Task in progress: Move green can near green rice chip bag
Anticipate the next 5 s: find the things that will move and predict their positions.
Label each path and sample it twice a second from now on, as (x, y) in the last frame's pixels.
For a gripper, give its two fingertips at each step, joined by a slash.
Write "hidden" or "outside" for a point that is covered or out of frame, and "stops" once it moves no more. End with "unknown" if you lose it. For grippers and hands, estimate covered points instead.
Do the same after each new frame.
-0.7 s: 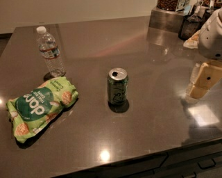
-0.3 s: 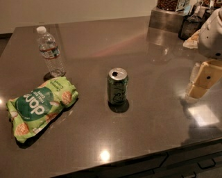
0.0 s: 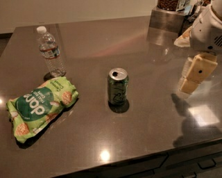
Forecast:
green soda can: (118, 87) (118, 87) (118, 87) (118, 87) (118, 87) (115, 85) (113, 83) (107, 84) (95, 88) (84, 95) (79, 101)
robot gripper with yellow fingers: (181, 96)/(175, 43) (154, 95)/(153, 47) (134, 98)/(138, 52) (121, 102)/(128, 56) (116, 105)/(122, 59) (111, 97)/(117, 61) (106, 89)/(111, 62) (99, 86)/(103, 65) (87, 91)/(90, 68) (76, 98)/(79, 74) (70, 106)/(72, 80)

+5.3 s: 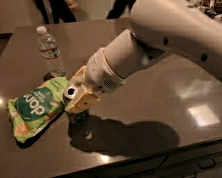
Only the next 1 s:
green soda can: (76, 105) (72, 108) (72, 112)
robot gripper with yellow fingers: (67, 110)/(69, 84) (63, 117)/(65, 85) (64, 129)/(63, 80)

